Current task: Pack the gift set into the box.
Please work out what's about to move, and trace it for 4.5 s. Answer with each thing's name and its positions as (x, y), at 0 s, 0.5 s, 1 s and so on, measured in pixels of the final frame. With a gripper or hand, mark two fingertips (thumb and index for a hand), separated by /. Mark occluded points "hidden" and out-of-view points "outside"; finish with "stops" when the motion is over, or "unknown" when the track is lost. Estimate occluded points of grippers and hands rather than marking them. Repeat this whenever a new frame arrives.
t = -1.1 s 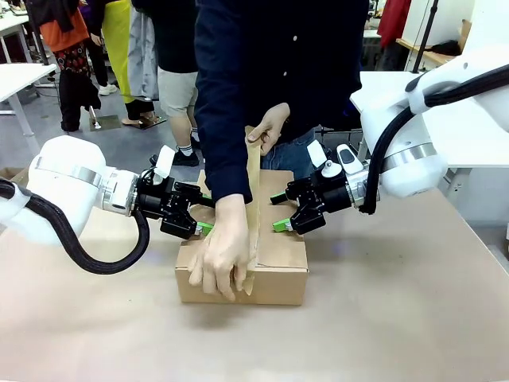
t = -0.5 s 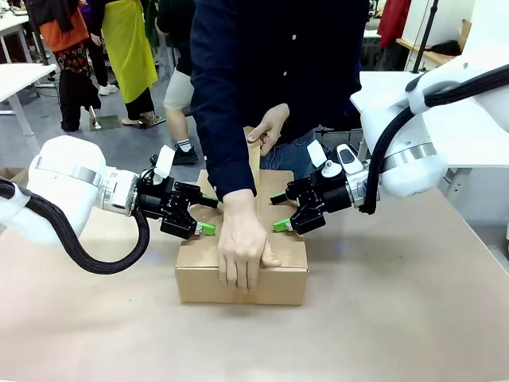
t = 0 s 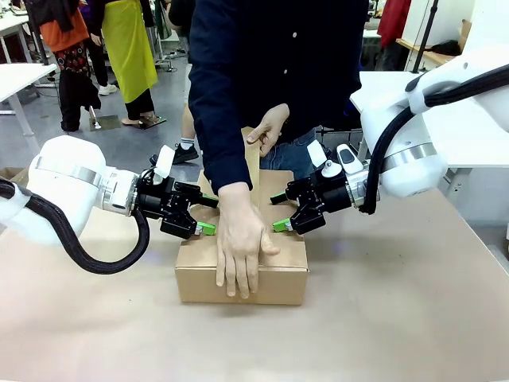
brown packing tape strip: (247, 212) (247, 212) (247, 213) (247, 216) (247, 218) (247, 220) stops
hand on the left: (279, 251)/(254, 292) (275, 212)/(256, 257) (272, 193)/(258, 232) (270, 173)/(257, 207) (268, 154)/(257, 182) (261, 154)/(258, 170) (255, 162)/(257, 176) (259, 154)/(267, 167) outside outside
hand on the right: (248, 141)/(258, 150) (247, 142)/(258, 151) (248, 144)/(258, 154) (252, 151)/(260, 160) (256, 158)/(262, 166) (251, 157)/(264, 168) (274, 163)/(286, 173) (287, 172)/(297, 181) (293, 178)/(301, 188) (290, 178)/(298, 191)
robot's left gripper: (215, 232)/(218, 205) (215, 232)/(218, 205) (215, 232)/(218, 205) (215, 232)/(218, 205) (215, 232)/(218, 205) (215, 232)/(218, 205) (215, 232)/(218, 205) (215, 232)/(218, 205) (211, 231)/(217, 205) (101, 183)/(117, 175)
robot's right gripper: (271, 203)/(273, 226) (271, 203)/(273, 226) (271, 203)/(273, 226) (271, 203)/(273, 226) (271, 203)/(273, 226) (271, 203)/(273, 226) (271, 203)/(273, 226) (271, 203)/(273, 226) (273, 200)/(276, 222) (388, 178)/(398, 186)

